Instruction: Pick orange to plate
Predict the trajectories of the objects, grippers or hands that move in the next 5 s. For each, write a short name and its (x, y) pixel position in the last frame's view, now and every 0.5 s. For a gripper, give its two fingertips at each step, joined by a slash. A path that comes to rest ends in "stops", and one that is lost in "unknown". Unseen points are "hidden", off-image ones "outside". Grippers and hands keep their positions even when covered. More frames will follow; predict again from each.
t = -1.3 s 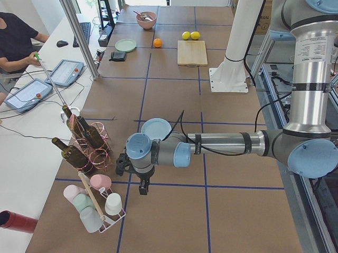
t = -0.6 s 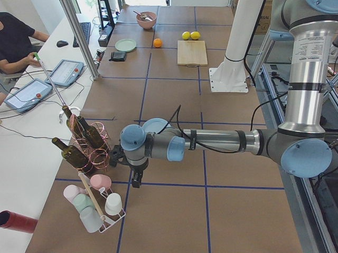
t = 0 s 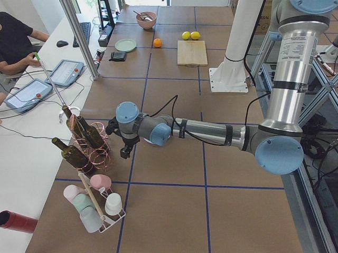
light blue plate: (156, 130) (156, 130) (156, 130) (156, 130) (156, 130) (156, 129) (157, 127) (157, 126) (159, 114) (160, 96) (161, 76)
robot's left gripper: (128, 156)/(138, 142) (139, 146)/(147, 133) (143, 147)/(148, 134) (148, 148)/(151, 134) (150, 146)/(152, 137) (151, 144)/(152, 139) (151, 144)/(152, 140) (153, 140)/(153, 140) (155, 124)/(155, 124) (152, 96)/(152, 95) (162, 84)/(162, 84)
robot's right gripper: outside (161, 2)/outside (160, 2)/outside (160, 2)/outside (160, 4)/(160, 1) (160, 4)/(160, 1) (160, 4)/(160, 1) (159, 4)/(159, 1) (159, 5)/(159, 1) (158, 7)/(158, 4) (156, 13)/(157, 10)

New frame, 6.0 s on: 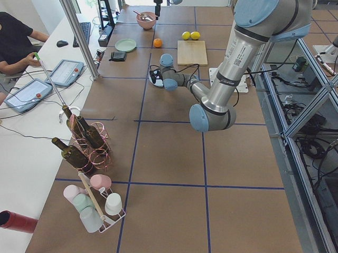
robot's left gripper: (164, 85)/(163, 81) (161, 82)/(158, 70) (158, 81)/(155, 69) stops
robot's right gripper: (156, 20)/(158, 17) (158, 29)/(159, 25) (159, 38)/(160, 33) (159, 42)/(159, 37) (158, 42)/(158, 36) (155, 44)/(155, 38) (155, 44)/(155, 38) (155, 44)/(155, 38) (156, 45)/(156, 39) (156, 45)/(156, 39) (154, 40)/(154, 36)

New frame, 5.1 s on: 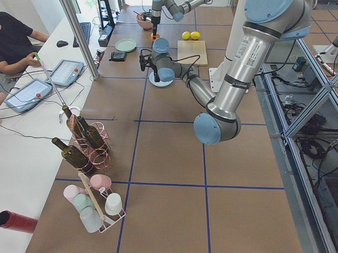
orange: (155, 37) (158, 46) (161, 54) (163, 65) (162, 70) (161, 73) (159, 77) stops
robot's left gripper: (156, 81)/(154, 68) (149, 89)/(151, 76) (136, 93)/(138, 79) (130, 106)/(134, 93) (127, 118)/(132, 105) (128, 122)/(133, 109) (129, 123)/(134, 110) (126, 132)/(134, 120) (122, 147)/(132, 134) (133, 157)/(142, 142) (138, 168)/(147, 152)
robot's right gripper: (153, 39)/(153, 34) (152, 41)/(153, 38) (156, 54)/(157, 51) (161, 66)/(162, 62) (159, 73)/(160, 69) (157, 76)/(158, 71) (158, 76)/(159, 70) (159, 61)/(160, 53) (156, 36)/(156, 29) (153, 14)/(152, 8) (158, 4)/outside

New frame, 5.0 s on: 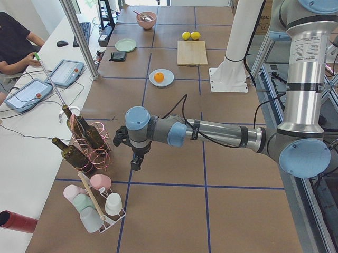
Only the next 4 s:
robot's left gripper: (138, 168)/(147, 152) (140, 169)/(148, 152) (140, 169)/(148, 152) (145, 175)/(152, 158) (152, 185)/(157, 166) stops
robot's right gripper: (158, 4)/outside (162, 2)/outside (163, 5)/(162, 0) (165, 5)/(164, 1) stops

